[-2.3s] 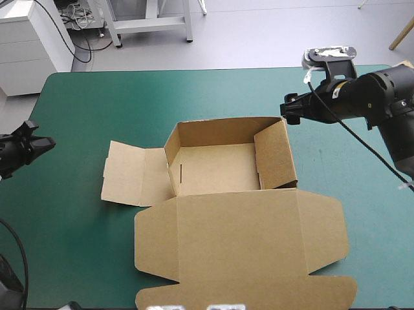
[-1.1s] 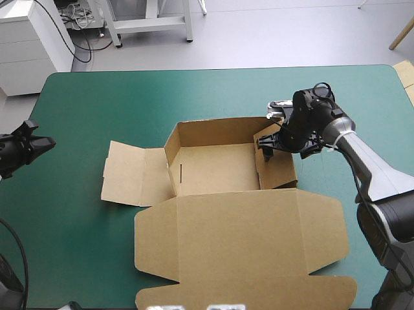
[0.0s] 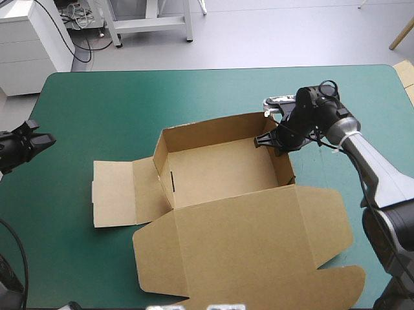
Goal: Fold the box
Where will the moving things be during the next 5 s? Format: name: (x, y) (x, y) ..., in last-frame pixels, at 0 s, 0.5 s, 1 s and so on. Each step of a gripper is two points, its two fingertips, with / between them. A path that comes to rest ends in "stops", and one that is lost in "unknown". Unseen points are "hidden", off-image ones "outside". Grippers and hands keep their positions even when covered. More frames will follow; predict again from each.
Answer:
brown cardboard box: (232, 216) (226, 196) (215, 176) (207, 161) (221, 161) (244, 176) (240, 177) (232, 183) (230, 187) (228, 187) (229, 190)
left gripper: (54, 138)/(55, 141) (56, 141)/(57, 144) (56, 145)/(58, 148) (67, 142)/(68, 145) (102, 133)/(103, 137) (145, 115)/(145, 121) (158, 119)/(159, 126) (172, 129)/(173, 135) (158, 129)/(160, 147) (150, 126)/(154, 145) (145, 124)/(152, 130)
right gripper: (276, 153)/(281, 152) (282, 132)/(287, 131) (289, 114)/(294, 113) (293, 100)/(298, 98) (295, 97)/(299, 96) (294, 103)/(299, 102) (287, 105)/(293, 103) (272, 111)/(278, 110) (260, 116)/(266, 115) (257, 117)/(263, 116) (268, 120)/(274, 119)

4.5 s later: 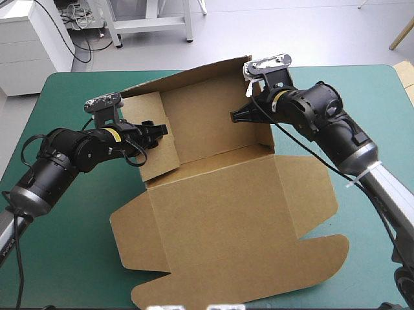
brown cardboard box: (228, 187) (230, 190) (224, 207) (220, 212) (225, 213) (228, 214) (228, 214) (228, 214) (228, 215) (227, 215) (256, 191)
left gripper: (149, 126)/(153, 145) (145, 124)/(151, 129) (160, 139)/(167, 141) (167, 144)/(173, 145) (164, 146)/(184, 150) (157, 125)/(190, 129) (139, 79)/(171, 84) (116, 92)/(129, 116) (88, 184)/(95, 223) (84, 206)/(89, 250) (83, 209)/(89, 254)
right gripper: (257, 118)/(263, 116) (269, 120)/(275, 119) (271, 139)/(277, 139) (272, 147)/(278, 147) (260, 151)/(283, 150) (257, 132)/(294, 133) (269, 115)/(305, 115) (276, 142)/(306, 138) (263, 151)/(295, 151) (273, 154)/(283, 153) (298, 128)/(304, 128)

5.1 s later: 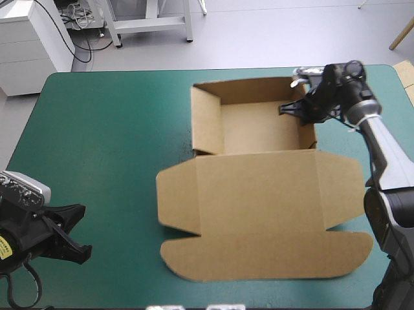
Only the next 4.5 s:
brown cardboard box: (262, 186) (347, 163) (367, 177) stops
left gripper: (83, 209)/(89, 254) (84, 207)/(89, 253) (84, 207)/(89, 253) (84, 207)/(89, 253) (84, 208)/(89, 253) (83, 213)/(88, 257) (87, 227)/(92, 277) (92, 240)/(97, 297) (93, 243)/(98, 302) (92, 243)/(98, 302)
right gripper: (302, 123)/(308, 123) outside outside outside (375, 121)/(376, 112) (328, 164)/(340, 147) (327, 216)/(345, 187) (334, 261)/(355, 215) (335, 278)/(358, 226) (334, 279)/(358, 228)

